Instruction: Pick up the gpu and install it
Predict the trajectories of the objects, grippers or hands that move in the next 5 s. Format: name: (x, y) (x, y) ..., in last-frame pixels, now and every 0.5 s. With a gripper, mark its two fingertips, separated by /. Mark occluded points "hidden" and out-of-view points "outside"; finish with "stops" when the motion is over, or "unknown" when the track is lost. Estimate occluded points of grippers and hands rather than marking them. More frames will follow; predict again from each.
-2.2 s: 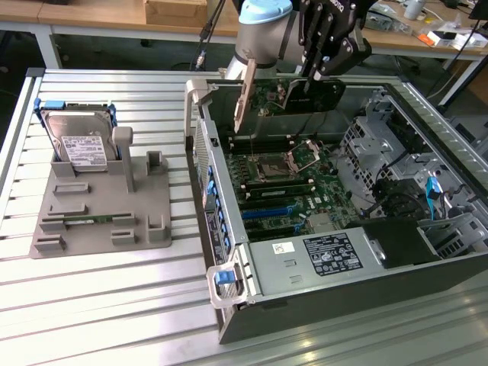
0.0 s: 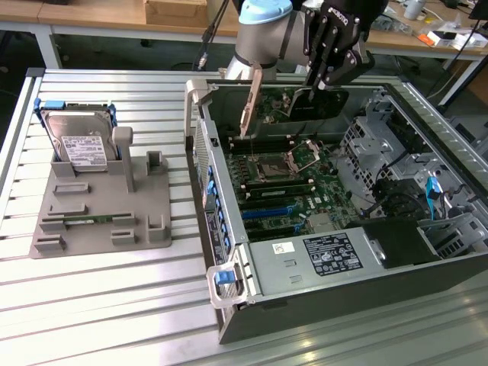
green graphics card with black cooler: (296, 104) (298, 107) (300, 109) (301, 110) (301, 112) (300, 113) (300, 114) (300, 116) (299, 118) (298, 120) (297, 122)
gripper: (309, 92)/(314, 98) (312, 94)/(317, 101) (314, 96)/(319, 103) (315, 97)/(319, 104) (314, 99)/(319, 106) (314, 100)/(318, 107) (313, 101)/(318, 108) (313, 103)/(317, 110) (312, 105)/(317, 112) (311, 107)/(316, 114) (311, 109)/(315, 116)

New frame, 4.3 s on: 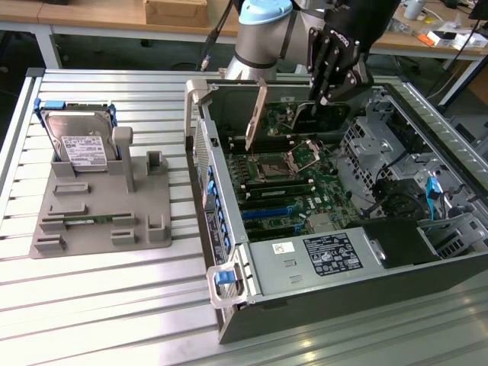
green graphics card with black cooler: (298, 119) (297, 121) (296, 123) (295, 125) (295, 126) (294, 127) (294, 129) (293, 131) (293, 132) stops
gripper: (312, 106)/(316, 113) (311, 108)/(315, 115) (310, 110)/(315, 117) (309, 112)/(314, 119) (309, 113)/(313, 120) (309, 117)/(313, 124) (308, 118)/(313, 125) (308, 119)/(312, 126) (307, 121)/(311, 128) (306, 123)/(311, 130) (306, 124)/(310, 131)

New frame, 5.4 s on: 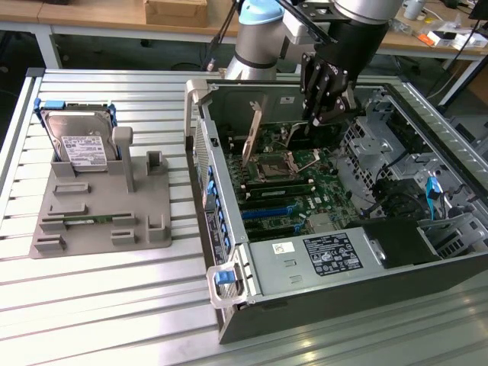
green graphics card with black cooler: (291, 137) (291, 139) (290, 140) (289, 141) (289, 143) (289, 144) (288, 145) (288, 147) (287, 149) stops
gripper: (305, 126)/(309, 133) (305, 128)/(309, 135) (304, 129)/(308, 136) (303, 130)/(308, 137) (303, 132)/(307, 139) (303, 132)/(307, 139) (302, 134)/(306, 141) (302, 135)/(306, 142) (301, 139)/(305, 146) stops

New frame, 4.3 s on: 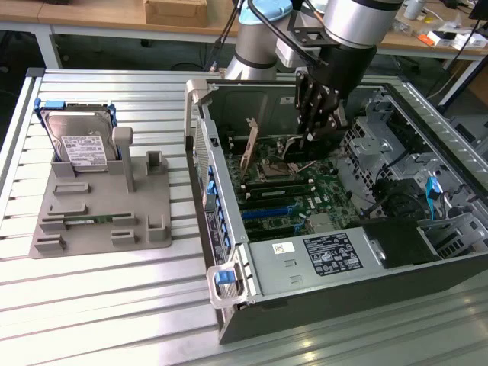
green graphics card with black cooler: (287, 151) (287, 151) (287, 152) (286, 154) (286, 155) (287, 158) (288, 160) (288, 162) (287, 164) (287, 169) (285, 176)
gripper: (300, 140)/(304, 146) (300, 140)/(304, 147) (300, 141)/(304, 148) (300, 142)/(303, 149) (299, 144)/(303, 151) (301, 148)/(304, 154) (301, 150)/(305, 157) (301, 151)/(305, 158) (302, 155)/(306, 161) (302, 161)/(306, 168) (300, 169)/(304, 177)

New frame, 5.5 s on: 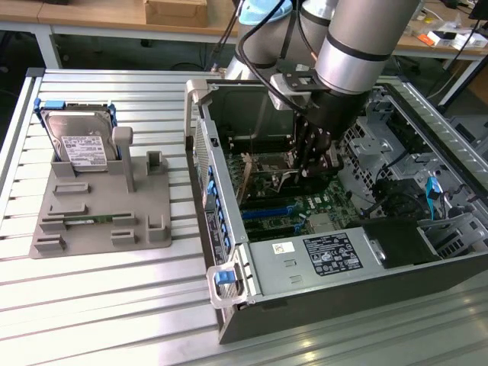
green graphics card with black cooler: (282, 184) (280, 187) (278, 190) (276, 193) (272, 197) (269, 199) (266, 201) stops
gripper: (296, 175)/(299, 182) (291, 179)/(295, 186) (291, 181)/(294, 188) (290, 184)/(293, 191) (287, 188)/(290, 195) (281, 191)/(284, 198) (279, 193)/(282, 200) (279, 194)/(281, 201) stops

